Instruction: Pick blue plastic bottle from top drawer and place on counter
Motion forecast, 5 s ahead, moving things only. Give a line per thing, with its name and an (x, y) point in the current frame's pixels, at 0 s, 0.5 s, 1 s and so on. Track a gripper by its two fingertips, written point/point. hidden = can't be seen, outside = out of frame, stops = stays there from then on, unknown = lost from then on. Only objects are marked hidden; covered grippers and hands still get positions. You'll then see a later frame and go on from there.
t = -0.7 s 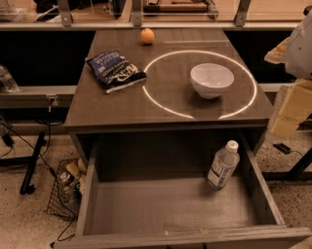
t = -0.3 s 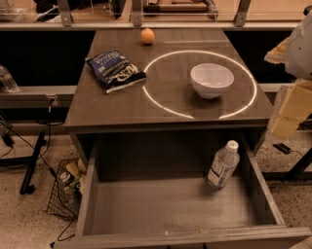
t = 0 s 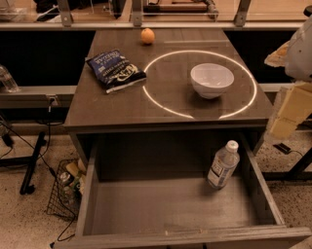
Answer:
clear plastic bottle with white cap: (223, 165) (223, 165) (223, 165) (223, 165) (223, 165) (223, 165) (223, 165) (226, 156) (229, 146) (252, 106) (264, 83)
robot gripper with yellow fingers: (271, 138)/(266, 62) (270, 146)/(274, 84) (267, 159)/(279, 104) (259, 172)/(276, 121) (245, 182)/(261, 133) (232, 178)/(247, 139) (219, 173)/(233, 145) (224, 161)/(234, 138) (229, 149)/(236, 130) (246, 106)/(252, 87) (257, 83)/(264, 63)

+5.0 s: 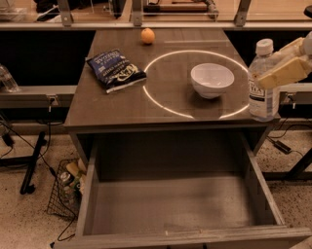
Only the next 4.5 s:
clear plastic bottle with white cap: (264, 83) (260, 60) (257, 38) (254, 26) (250, 34) (246, 43) (245, 49) (247, 52) stops
robot gripper with yellow fingers: (257, 83)/(264, 63) (255, 59)/(260, 41) (252, 36)/(257, 19) (249, 23)/(253, 7) (245, 31)/(250, 17) (241, 39)/(246, 27) (242, 45)/(247, 34) (244, 49)/(252, 37) (245, 53)/(264, 35) (253, 52)/(281, 28)

